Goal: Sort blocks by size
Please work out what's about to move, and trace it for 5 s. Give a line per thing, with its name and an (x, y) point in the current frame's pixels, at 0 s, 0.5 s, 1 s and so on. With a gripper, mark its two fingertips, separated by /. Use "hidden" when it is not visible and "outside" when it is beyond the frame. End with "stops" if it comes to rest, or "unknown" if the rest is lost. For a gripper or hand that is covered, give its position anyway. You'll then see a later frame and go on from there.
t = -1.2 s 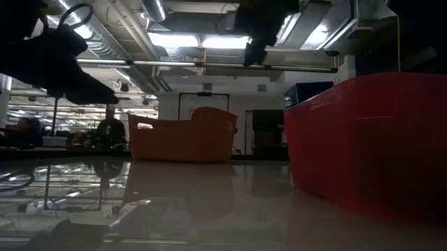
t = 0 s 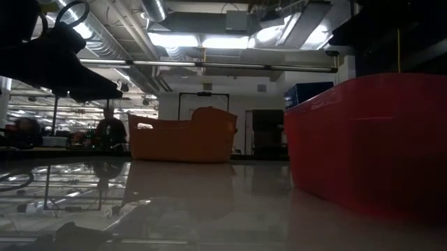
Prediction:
robot's right gripper: (335, 30)/(332, 38) (335, 62)/(332, 67) (346, 62)/(343, 68) (351, 69)/(347, 76) (356, 69)/(350, 76) (370, 52)/(358, 62) (369, 54)/(358, 63) (363, 66)/(354, 72) stops

